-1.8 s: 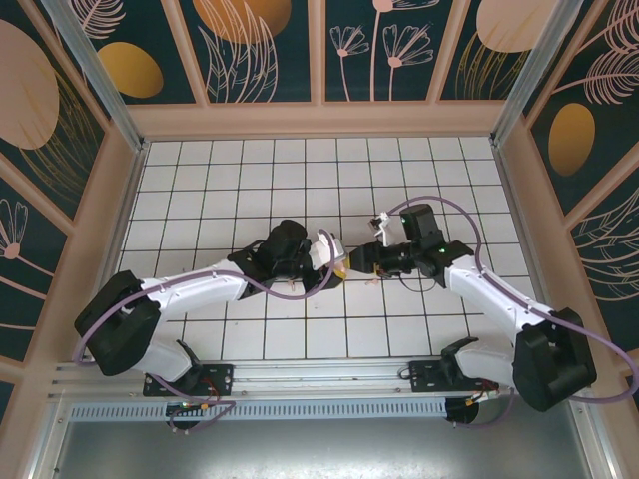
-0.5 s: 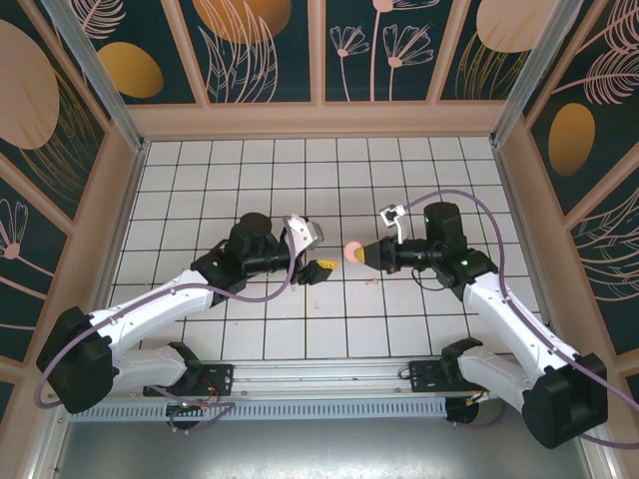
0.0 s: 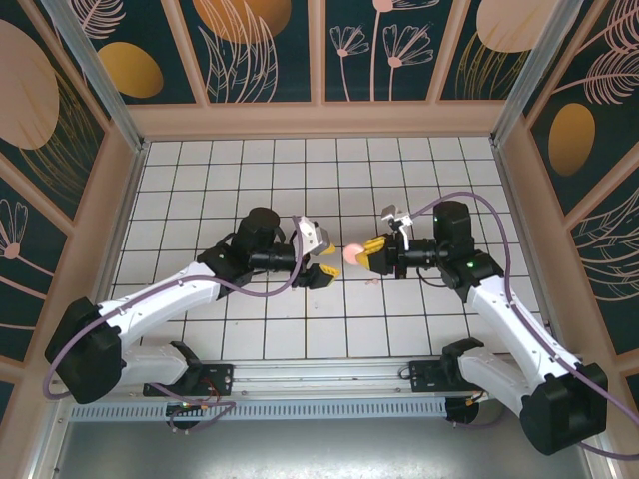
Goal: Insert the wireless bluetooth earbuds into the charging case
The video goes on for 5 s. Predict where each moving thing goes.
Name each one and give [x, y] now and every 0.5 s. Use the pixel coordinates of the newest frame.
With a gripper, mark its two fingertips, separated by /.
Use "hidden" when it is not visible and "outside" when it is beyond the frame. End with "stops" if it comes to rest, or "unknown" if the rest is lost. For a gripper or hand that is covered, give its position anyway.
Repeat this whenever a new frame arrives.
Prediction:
pink charging case: [353, 254] [354, 262] [353, 262] [351, 262] [350, 265] [347, 268] [346, 271] [351, 271] [355, 271] stops
robot's left gripper: [335, 251]/[340, 272] [340, 252]/[343, 274] [348, 258]/[348, 274] [348, 264]/[348, 271] [349, 264]/[349, 269] [341, 268]/[342, 272] [340, 271]/[340, 275] [340, 274]/[340, 277] [338, 265]/[340, 285] [342, 254]/[344, 275] [346, 262]/[346, 276]
robot's right gripper: [358, 257]/[359, 252] [359, 266]/[359, 260] [357, 266]/[357, 260] [356, 267]/[356, 261] [357, 270]/[358, 252] [366, 277]/[371, 252] [352, 284]/[353, 261] [347, 276]/[347, 266] [360, 268]/[360, 262] [362, 268]/[363, 262] [357, 267]/[358, 261]

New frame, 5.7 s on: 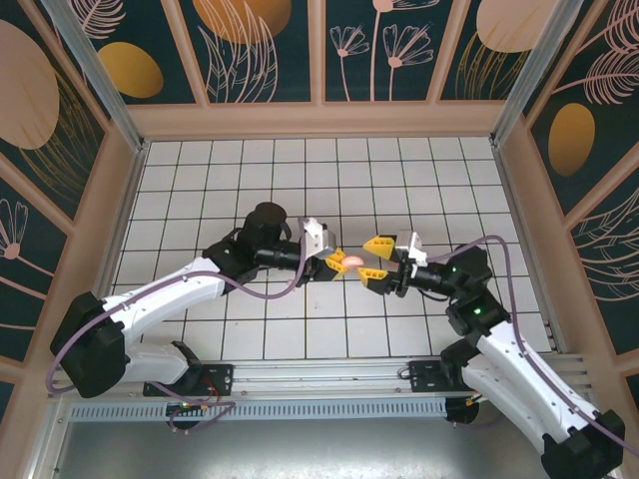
robot's left gripper: [346, 262]/[346, 267] [336, 271]/[337, 275] [338, 272]/[338, 276] [339, 273]/[339, 276] [337, 260]/[339, 281] [336, 258]/[338, 279] [341, 262]/[342, 280] [344, 266]/[344, 277] stops
robot's right gripper: [357, 268]/[363, 247] [349, 273]/[352, 253] [346, 278]/[347, 261] [345, 277]/[346, 266] [351, 272]/[351, 266] [355, 270]/[356, 264] [353, 270]/[353, 264] [351, 269]/[351, 263] [349, 270]/[350, 253] [348, 267]/[348, 260] [348, 267]/[348, 259]

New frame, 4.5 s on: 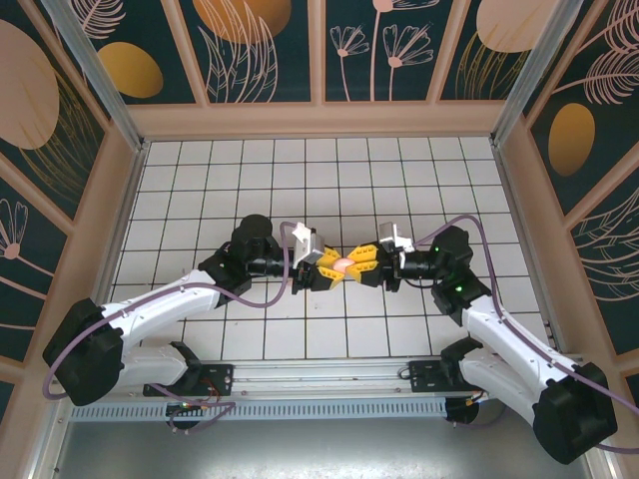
robot's left gripper: [344, 264]/[344, 276] [344, 263]/[344, 275] [344, 265]/[344, 273] [343, 265]/[344, 272] [344, 266]/[344, 272] [338, 269]/[339, 274] [333, 268]/[334, 272] stops
robot's right gripper: [348, 267]/[348, 260] [348, 267]/[348, 259] [347, 267]/[348, 253] [353, 253]/[356, 240] [357, 249]/[362, 233] [365, 239]/[373, 230] [378, 263]/[389, 266] [371, 283]/[383, 287] [367, 277]/[378, 281] stops

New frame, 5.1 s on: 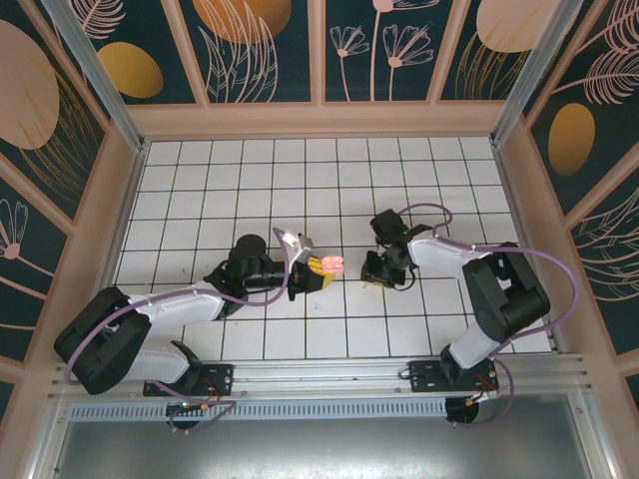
pink charging case: [332, 264] [332, 260] [332, 260] [332, 257] [331, 256] [330, 255] stops
robot's right gripper: [366, 280]/[375, 282] [369, 274]/[376, 276] [361, 240]/[368, 241] [346, 242]/[352, 241] [339, 250]/[346, 248] [337, 249]/[343, 248] [333, 249]/[339, 248] [333, 251]/[339, 250] [331, 252]/[340, 252] [332, 246]/[346, 246] [338, 241]/[346, 242]

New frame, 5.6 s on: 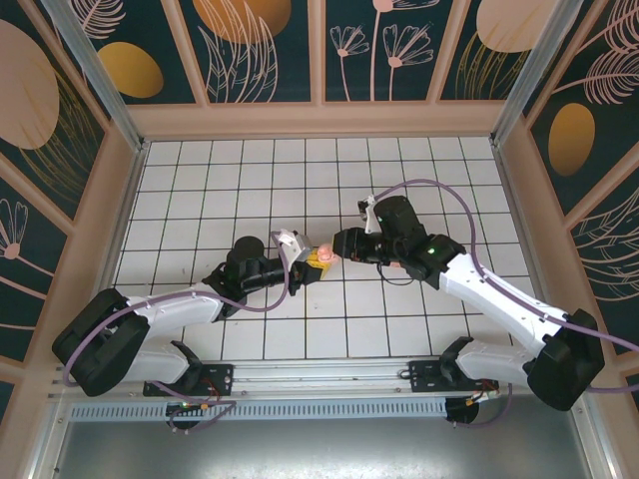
pink charging case: [326, 253] [326, 253] [326, 253] [326, 253] [326, 253] [326, 254] [326, 255] [326, 255] [326, 253] [325, 254] [313, 250]
pink earbud: [334, 258] [332, 259] [332, 259] [332, 258] [332, 259] [332, 260] [332, 261] [331, 259] [330, 256] [329, 256] [319, 252]
robot's right gripper: [333, 244]/[342, 246] [333, 250]/[338, 251] [333, 253]/[341, 254] [334, 245]/[341, 246] [333, 247]/[338, 248] [335, 250]/[338, 251] [334, 253]/[338, 255] [333, 257]/[342, 260] [336, 251]/[342, 253] [335, 254]/[340, 255] [339, 246]/[347, 248]

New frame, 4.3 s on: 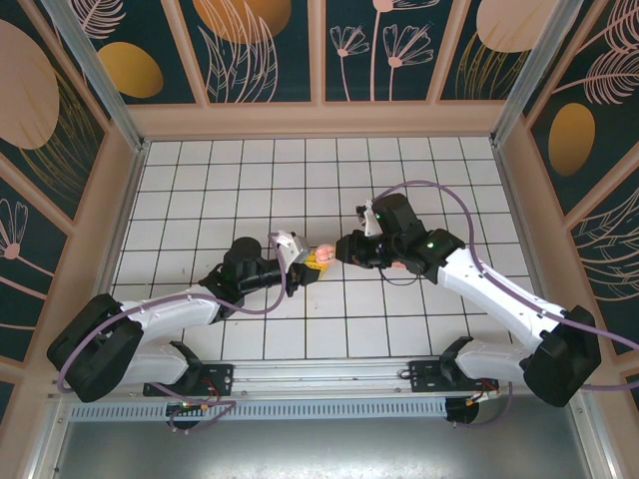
pink charging case: [326, 253] [323, 254] [298, 244] [278, 242] [258, 240] [238, 237] [238, 237] [239, 238] [266, 244] [282, 246] [298, 248]
pink earbud: [329, 255] [329, 256] [304, 245] [284, 243] [264, 240] [244, 237] [244, 237] [245, 238] [272, 245] hidden hidden
robot's left gripper: [324, 260]/[326, 264] [323, 260]/[324, 265] [298, 251]/[300, 254] [247, 244]/[250, 244] [241, 244]/[244, 244] [240, 244]/[243, 244] [240, 244]/[243, 244] [241, 245]/[244, 245] [267, 251]/[270, 252] [300, 256]/[301, 259] [311, 258]/[312, 261]
robot's right gripper: [335, 253]/[340, 254] [337, 251]/[345, 253] [337, 247]/[346, 249] [304, 263]/[314, 262] [285, 277]/[294, 273] [287, 282]/[296, 277] [288, 283]/[296, 279] [291, 283]/[297, 280] [303, 258]/[308, 255] [311, 236]/[316, 231] [307, 244]/[311, 239]

